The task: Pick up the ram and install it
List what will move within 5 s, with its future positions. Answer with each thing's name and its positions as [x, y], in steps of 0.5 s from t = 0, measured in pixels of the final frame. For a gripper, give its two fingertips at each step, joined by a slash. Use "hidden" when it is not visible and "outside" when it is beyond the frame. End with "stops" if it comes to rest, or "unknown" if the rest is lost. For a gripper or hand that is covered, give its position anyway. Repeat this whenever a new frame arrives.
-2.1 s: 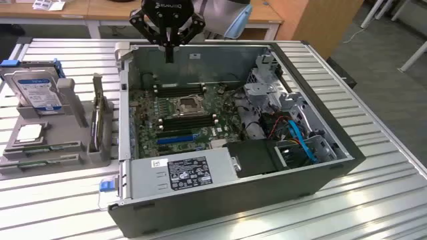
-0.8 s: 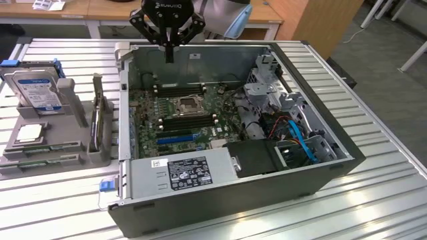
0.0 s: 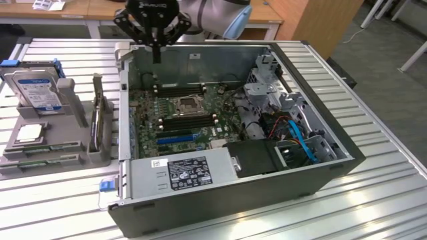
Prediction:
gripper: [158, 60]/[158, 60] [146, 60]/[146, 60] [134, 61]/[134, 61] [122, 61]/[121, 61] [109, 61]/[109, 61] [96, 62]/[95, 62] [82, 62]/[82, 62] [68, 62]/[68, 62] [54, 63]/[54, 63] [39, 63]/[39, 63] [24, 63]/[24, 63]

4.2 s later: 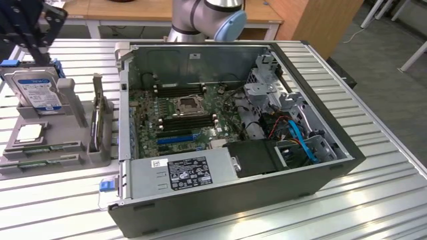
gripper: [48, 63]/[48, 63] [33, 63]/[33, 63] [22, 63]/[22, 63] stops

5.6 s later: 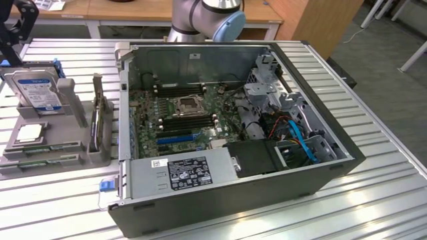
gripper: [20, 63]/[19, 63] [19, 63]/[19, 63] [18, 63]/[18, 63] [18, 63]/[17, 63] [17, 63]/[17, 63] [17, 63]/[16, 63] [16, 64]/[16, 64] [18, 68]/[18, 68] [20, 72]/[19, 72] [21, 75]/[21, 76] [23, 79]/[23, 79]

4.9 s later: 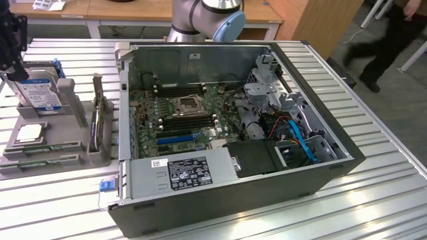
gripper: [23, 78]/[22, 79] [24, 82]/[24, 82] [22, 90]/[22, 90] [20, 101]/[20, 101] [19, 112]/[19, 112] [22, 115]/[21, 115] [23, 119]/[23, 119] [25, 124]/[25, 124] [27, 128]/[27, 129] [29, 134]/[28, 134] [30, 139]/[30, 140]

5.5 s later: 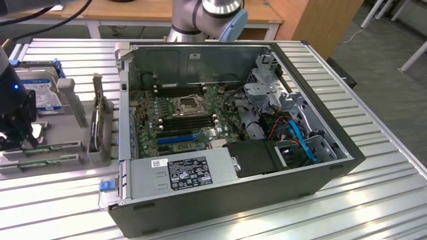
gripper: [31, 145]/[31, 145] [32, 150]/[32, 151] [34, 149]/[34, 149] [35, 150]/[35, 150] [35, 153]/[35, 153] [28, 155]/[28, 156] [29, 156]/[29, 156] stops

